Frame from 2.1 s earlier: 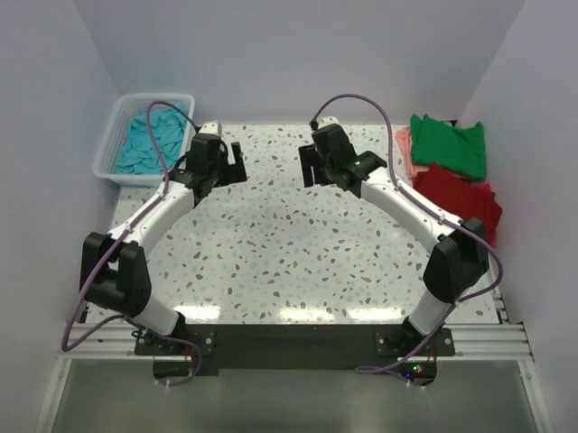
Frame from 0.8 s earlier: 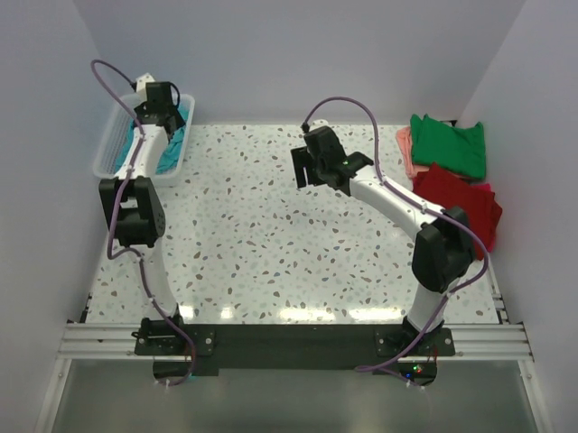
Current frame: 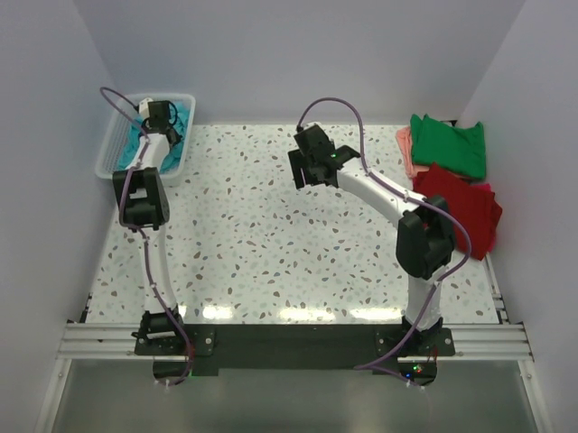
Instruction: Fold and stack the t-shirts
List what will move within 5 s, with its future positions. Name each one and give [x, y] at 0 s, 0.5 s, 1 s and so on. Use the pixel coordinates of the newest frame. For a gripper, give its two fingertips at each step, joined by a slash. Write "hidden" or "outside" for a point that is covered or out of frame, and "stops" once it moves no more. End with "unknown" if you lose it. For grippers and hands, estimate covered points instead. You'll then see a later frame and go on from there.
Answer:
teal t-shirt: [154, 141] [154, 140] [174, 132] [215, 147] [250, 176] [285, 206] [292, 211] stops
robot's left gripper: [169, 144]/[172, 142] [171, 138]/[171, 138] [180, 83]/[180, 83] [244, 50]/[244, 50] [247, 111]/[258, 109] [230, 155]/[248, 149] [241, 196]/[258, 191] [224, 198]/[238, 191] [220, 203]/[235, 196] stops
robot's right gripper: [302, 181]/[325, 175] [301, 181]/[324, 175] [312, 187]/[333, 184] [350, 157]/[374, 162] [365, 161]/[390, 168] [343, 179]/[366, 182] [311, 183]/[330, 178] [281, 182]/[290, 178] [299, 216]/[305, 213] [295, 216]/[302, 213] [295, 217]/[299, 215]

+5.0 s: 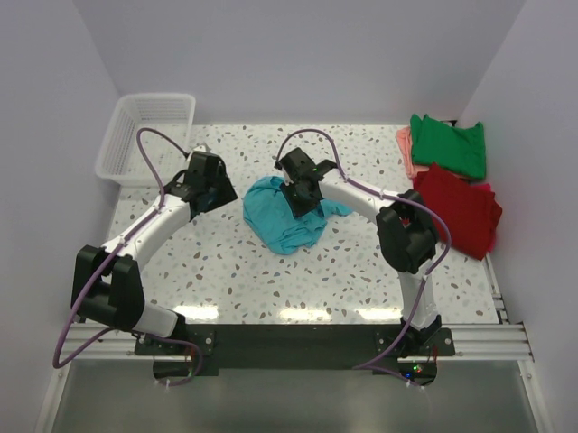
teal t-shirt: [292, 211] [292, 211] [292, 211] [292, 211] [297, 202] [316, 170] [321, 171] [328, 173] [323, 174] [308, 171] [294, 160]
robot's left gripper: [220, 202]/[234, 196] [219, 202]/[234, 196] [218, 202]/[233, 196] [219, 202]/[233, 196] [225, 205]/[238, 200] [250, 209]/[262, 208] [293, 212]/[305, 215] [293, 205]/[313, 212] [288, 196]/[292, 197] [255, 166]/[255, 166] [206, 142]/[206, 142]
robot's right gripper: [295, 217]/[299, 215] [296, 217]/[302, 214] [300, 218]/[300, 218] [300, 204]/[300, 204] [293, 167]/[293, 167] [319, 66]/[319, 66] [351, 65]/[351, 65] [363, 80]/[363, 80] [367, 88]/[367, 88] [374, 107]/[374, 107] [407, 92]/[407, 92]

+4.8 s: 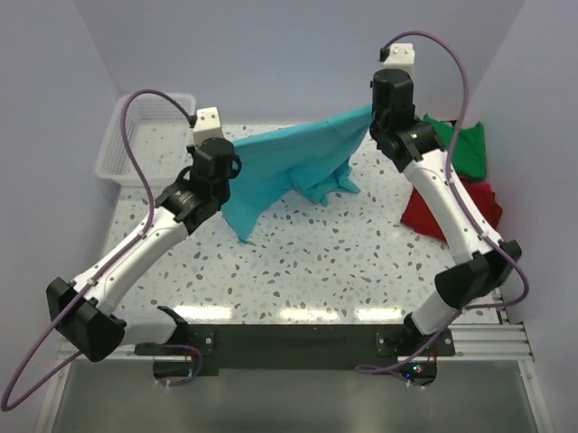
teal t-shirt: [292, 164] [298, 154] [321, 159] [322, 179] [308, 201] [304, 205] stops
robot's left gripper: [216, 152]/[216, 152] [196, 128]/[196, 128] [197, 114]/[197, 114] [211, 121]/[211, 121] [230, 167]/[230, 167] [209, 159]/[221, 156] [206, 162]/[226, 157] [203, 204]/[217, 200] [192, 234]/[204, 228] [191, 241]/[204, 235] [198, 234]/[199, 234]
robot's right gripper: [394, 100]/[394, 100] [418, 83]/[418, 83] [449, 70]/[449, 70] [411, 54]/[411, 54] [339, 126]/[339, 126] [332, 107]/[341, 106] [341, 125]/[353, 123] [347, 148]/[359, 148] [344, 160]/[356, 160] [344, 160]/[355, 160] [349, 171]/[359, 171]

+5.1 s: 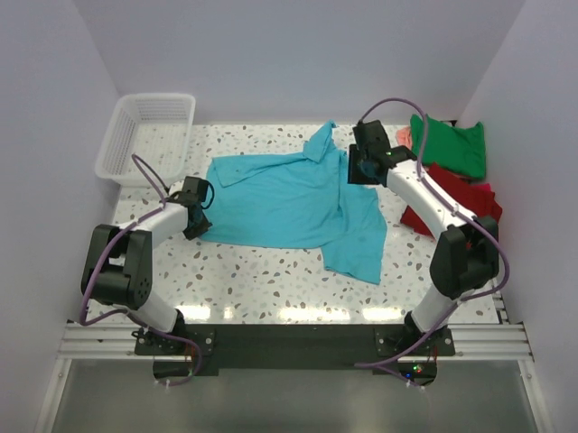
teal t-shirt: [302, 204] [301, 203] [301, 202] [301, 202] [301, 202] [300, 201] [298, 186] [298, 162] [321, 154] [313, 133] [305, 136]
robot's left gripper: [198, 234]/[198, 234] [197, 222]/[197, 222] [197, 222]/[197, 222] [197, 221]/[197, 221] [197, 219]/[197, 219] [197, 217]/[197, 217] [194, 182]/[194, 182] [186, 122]/[186, 122] [184, 57]/[184, 57] [153, 32]/[153, 32] [178, 42]/[178, 42]
robot's right gripper: [352, 180]/[362, 180] [355, 250]/[369, 251] [369, 275]/[383, 278] [369, 275]/[378, 278] [368, 272]/[377, 275] [370, 271]/[370, 271] [377, 211]/[377, 211] [403, 117]/[403, 117] [432, 63]/[432, 63] [475, 33]/[475, 33] [428, 19]/[428, 19]

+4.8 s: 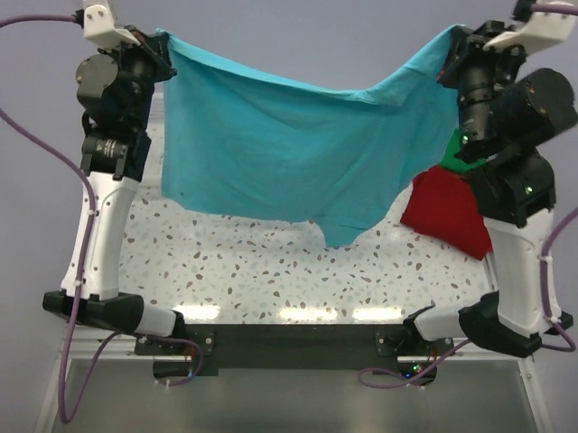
teal t-shirt: [304, 144] [306, 118] [317, 96] [322, 134] [314, 142] [306, 106] [321, 129] [308, 171] [297, 202] [295, 218] [294, 224]
robot's left gripper: [163, 33]/[163, 33] [187, 38]/[187, 38] [175, 40]/[175, 40] [155, 37]/[155, 37] [185, 54]/[185, 54] [206, 40]/[206, 40] [212, 102]/[212, 102] [208, 201]/[208, 201] [200, 238]/[200, 238] [194, 244]/[194, 244] [187, 254]/[197, 249]
robot's right gripper: [456, 24]/[456, 24] [408, 20]/[408, 20] [456, 18]/[456, 18] [487, 12]/[487, 12] outside outside [409, 88]/[409, 88] [372, 234]/[372, 234] [385, 282]/[385, 282] [399, 292]/[399, 292] [392, 266]/[402, 269]

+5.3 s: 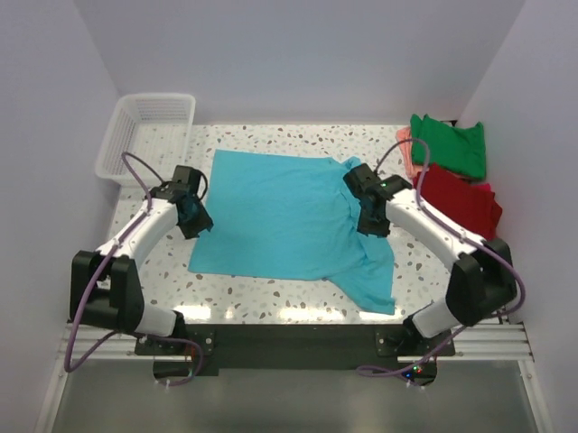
robot's left gripper: [199, 235]/[208, 230] [221, 190]/[228, 186] [228, 181]/[235, 178] [229, 174]/[237, 171] [220, 176]/[227, 172] [210, 180]/[217, 176] [207, 185]/[213, 183] [210, 186]/[219, 181] [216, 174]/[227, 170] [219, 171]/[230, 168] [219, 169]/[230, 165]
robot's right gripper: [369, 234]/[377, 235] [327, 193]/[333, 193] [327, 179]/[332, 179] [338, 183]/[341, 183] [370, 185]/[373, 185] [393, 164]/[394, 164] [373, 156]/[373, 157] [345, 159]/[347, 160] [343, 154]/[347, 155] [343, 143]/[354, 146] [359, 139]/[369, 144]

